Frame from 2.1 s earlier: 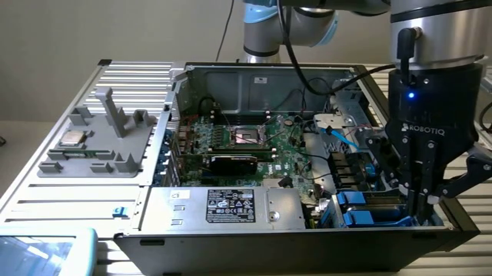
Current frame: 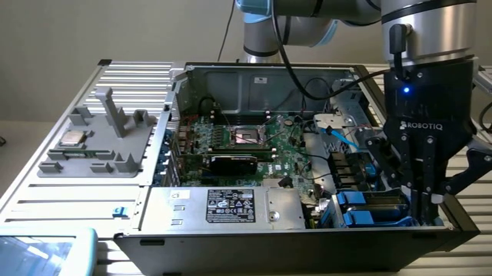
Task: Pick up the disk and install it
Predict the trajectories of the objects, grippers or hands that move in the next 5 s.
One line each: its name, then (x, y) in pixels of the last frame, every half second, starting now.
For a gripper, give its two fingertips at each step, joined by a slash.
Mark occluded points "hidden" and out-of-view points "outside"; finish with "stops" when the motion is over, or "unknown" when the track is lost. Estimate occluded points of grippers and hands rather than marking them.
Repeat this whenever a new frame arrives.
gripper: (427, 217)/(422, 216) (423, 212)/(418, 211) (419, 207)/(412, 205) (420, 206)/(407, 202) (418, 205)/(406, 201) (419, 204)/(406, 200) (423, 205)/(410, 200) (423, 205)/(411, 201) (426, 205)/(413, 201) (429, 209)/(416, 204) (432, 212)/(419, 207)

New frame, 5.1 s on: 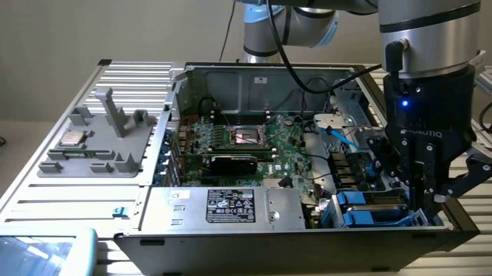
gripper: (433, 213)/(420, 208) (430, 211)/(418, 206) (422, 206)/(410, 201) (417, 203)/(405, 197) (412, 197)/(401, 191) (412, 195)/(402, 189) (421, 197)/(409, 190) (426, 203)/(414, 197) stops

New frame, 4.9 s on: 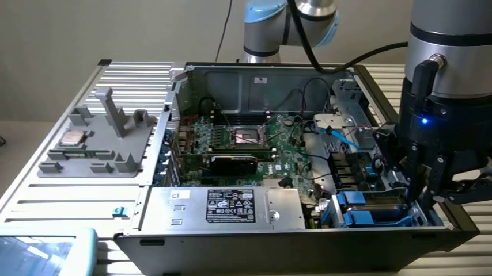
gripper: (428, 204)/(416, 197) (427, 203)/(415, 195) (429, 200)/(417, 193) (429, 196)/(417, 190) (429, 197)/(414, 190) (435, 201)/(409, 190) (432, 198)/(406, 188) (429, 197)/(403, 188) (434, 204)/(402, 193) stops

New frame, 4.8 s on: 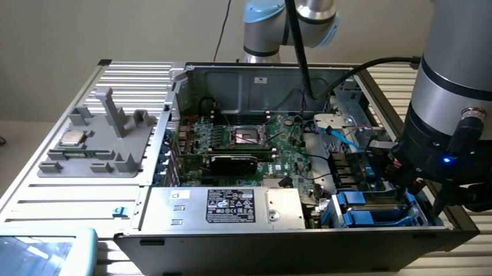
gripper: (436, 206)/(402, 195) (436, 207)/(402, 195) (437, 207)/(403, 196) (436, 208)/(402, 195) (432, 203)/(400, 190) (432, 201)/(400, 188) (434, 204)/(402, 191) (434, 206)/(402, 192) (431, 204)/(400, 189) (430, 201)/(400, 186) (426, 199)/(404, 188)

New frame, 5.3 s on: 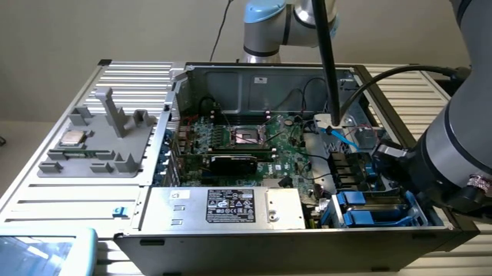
gripper: (427, 200)/(405, 188) (422, 197)/(411, 191) (421, 197)/(412, 192) (419, 196)/(414, 193) (419, 196)/(414, 194) (418, 197)/(414, 194) (418, 200)/(413, 197) (419, 202)/(414, 199) (418, 204)/(413, 201) stops

